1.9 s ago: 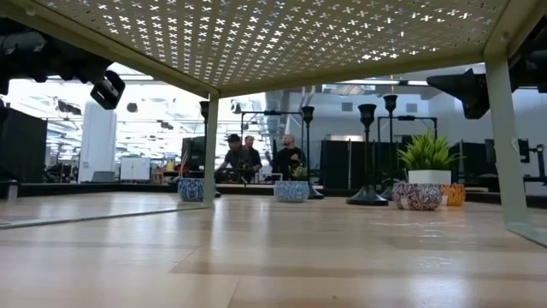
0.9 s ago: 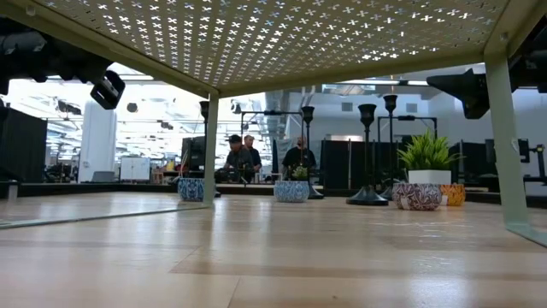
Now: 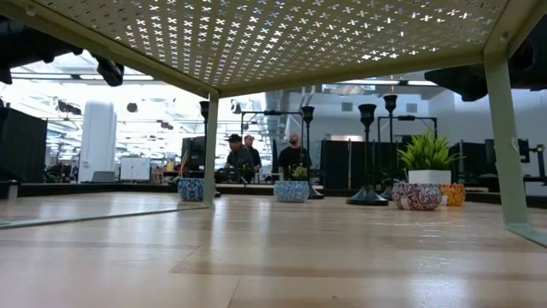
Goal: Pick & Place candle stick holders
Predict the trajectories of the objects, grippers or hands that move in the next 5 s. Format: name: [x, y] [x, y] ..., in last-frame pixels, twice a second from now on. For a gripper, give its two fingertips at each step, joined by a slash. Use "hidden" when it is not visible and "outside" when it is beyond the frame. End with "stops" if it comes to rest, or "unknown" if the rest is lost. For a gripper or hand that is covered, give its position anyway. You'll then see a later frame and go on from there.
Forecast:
black candlestick holder: [391, 148] [391, 148] [391, 148] [391, 148] [391, 148] [391, 148] [391, 148] [391, 148] [394, 140] [392, 94] [387, 34]
left gripper: [128, 36]/[125, 33] [129, 28]/[126, 25] stops
right gripper: [424, 74]/[425, 77] [426, 63]/[427, 66] [430, 41]/[432, 44] [428, 45]/[434, 49] [421, 59]/[431, 64] [405, 88]/[418, 94] [389, 117]/[406, 124] [378, 129]/[396, 133] [380, 123]/[394, 126] [382, 77]/[392, 79] [380, 15]/[390, 17]

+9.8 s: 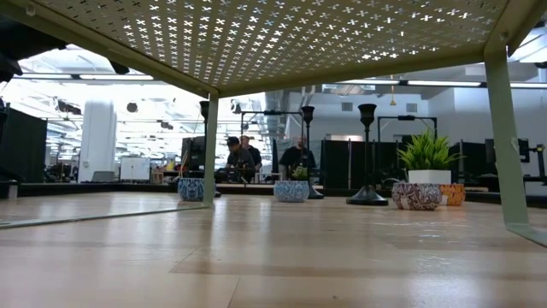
left gripper: [132, 26]/[128, 22] [132, 26]/[128, 22] [132, 26]/[128, 22] [132, 26]/[128, 22] [132, 26]/[128, 22] [132, 26]/[128, 22] [132, 26]/[128, 23] [132, 29]/[128, 25] [134, 31]/[129, 28] [149, 32]/[139, 30] [180, 45]/[161, 46]

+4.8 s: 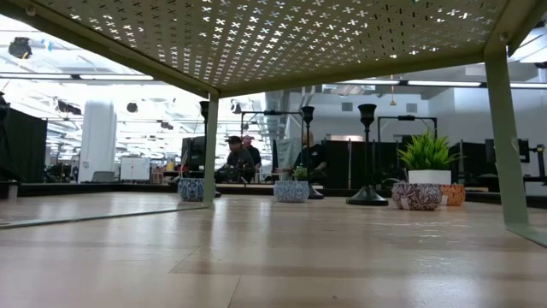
black candlestick holder: [206, 150] [206, 150] [206, 150] [206, 150] [206, 150] [208, 132] [209, 115] hidden hidden hidden hidden
left gripper: [167, 27]/[150, 27] [201, 71]/[178, 73] [198, 115]/[181, 117] [207, 137]/[192, 140] [213, 139]/[203, 141] [213, 121]/[207, 123] [219, 80]/[213, 81] [238, 27]/[232, 29] outside outside outside

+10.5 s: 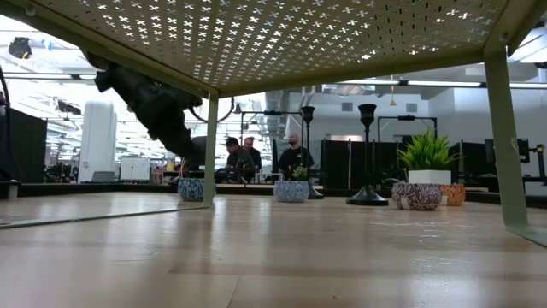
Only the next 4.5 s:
blue patterned candle jar: [193, 189] [193, 189] [190, 189] [179, 189] [179, 170] [182, 147] [184, 128] hidden hidden hidden
left gripper: [208, 163]/[193, 167] [209, 175]/[197, 177] [207, 181]/[197, 181] [195, 190]/[191, 183] [195, 174]/[193, 166] [199, 151]/[199, 145] [203, 133]/[203, 128] outside outside outside

